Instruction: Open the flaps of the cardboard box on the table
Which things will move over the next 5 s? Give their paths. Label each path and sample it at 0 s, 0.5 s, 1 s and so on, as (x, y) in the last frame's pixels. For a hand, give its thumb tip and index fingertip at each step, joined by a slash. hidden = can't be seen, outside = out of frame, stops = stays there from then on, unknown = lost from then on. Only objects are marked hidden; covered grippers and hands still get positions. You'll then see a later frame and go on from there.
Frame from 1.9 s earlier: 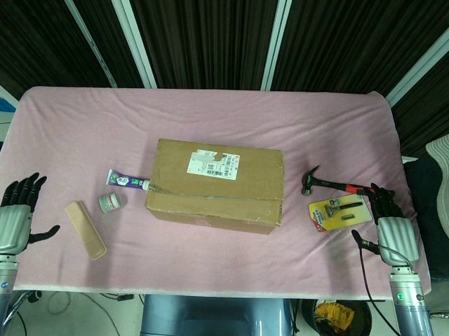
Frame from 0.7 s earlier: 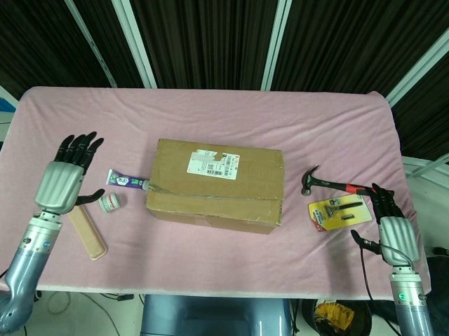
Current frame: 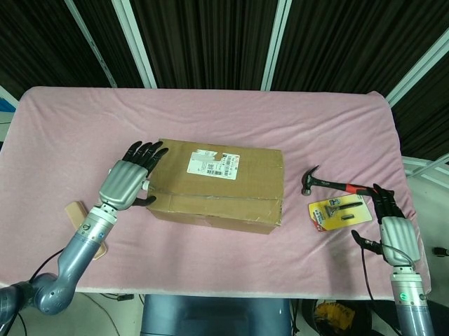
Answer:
brown cardboard box: (216, 186) (216, 186) (217, 178) (217, 174) (216, 183) stops
left robot hand: (155, 198)/(168, 149) (168, 183)/(183, 139) (174, 136)/(191, 96) (178, 111)/(195, 66) (129, 153)/(134, 103) (72, 205)/(63, 155) (57, 223)/(44, 175) stops
right robot hand: (352, 230)/(367, 188) (352, 232)/(366, 189) (351, 232)/(365, 189) (352, 233)/(366, 190) (353, 233)/(367, 189) (354, 217)/(354, 179) (329, 178)/(314, 160) (284, 153)/(267, 144) (266, 152)/(251, 144) (257, 149)/(243, 143) (254, 152)/(237, 149)

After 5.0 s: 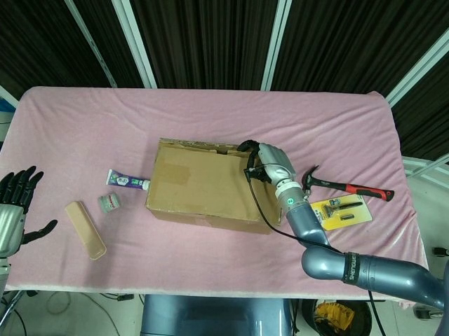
brown cardboard box: (216, 186) (216, 186) (213, 188) (208, 192) (208, 196) (207, 210) (209, 205) stops
left robot hand: (56, 221)/(42, 172) (56, 221)/(42, 172) (57, 221)/(44, 172) (57, 221)/(44, 172) (57, 221)/(44, 172) (58, 221)/(45, 173) (62, 220)/(54, 171) (89, 211)/(96, 165) (148, 198)/(177, 171) (198, 204)/(225, 189) (205, 210)/(227, 199)
right robot hand: (253, 152)/(237, 149) (247, 153)/(232, 148) (235, 157)/(215, 152) (222, 174)/(205, 172) (207, 207)/(195, 194) (215, 239)/(205, 220) (291, 209)/(290, 173) (349, 212)/(358, 167) (367, 221)/(382, 176) (365, 222)/(380, 177) (363, 223)/(378, 178)

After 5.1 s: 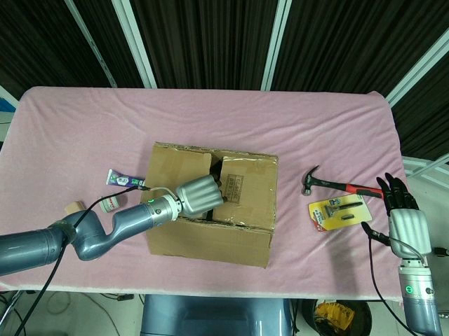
brown cardboard box: (209, 203) (206, 202) (203, 202) stops
left robot hand: (205, 211)/(226, 200) (194, 203)/(219, 187) (169, 183)/(194, 166) (109, 174)/(132, 153) (53, 174)/(69, 160) (40, 225)/(29, 178) (45, 228)/(32, 183) (49, 228)/(36, 182) stops
right robot hand: (363, 223)/(377, 178) (363, 222)/(377, 178) (363, 223)/(377, 178) (364, 221)/(380, 178) (363, 220)/(377, 177) (340, 206)/(338, 165) (274, 193)/(249, 161) (224, 199)/(194, 179) (210, 203)/(189, 189) (210, 204)/(196, 197) (214, 208)/(200, 201)

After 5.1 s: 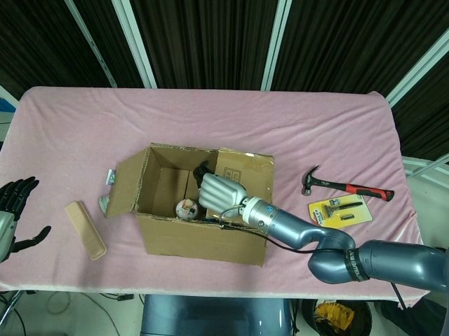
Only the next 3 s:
brown cardboard box: (201, 202) (203, 200) (213, 200) (218, 201) (219, 202) (220, 202) (225, 202)
round white patterned toy: (187, 209) (189, 210) (199, 217) (202, 219) stops
cola bottle with blue label: (206, 196) (208, 196) (217, 199) (228, 197) (233, 197) stops
right robot hand: (215, 209)/(201, 202) (234, 208)/(219, 196) (261, 199)/(243, 184) (273, 199)/(256, 181) (280, 208)/(261, 188) (301, 204)/(278, 178) (338, 193)/(309, 155)

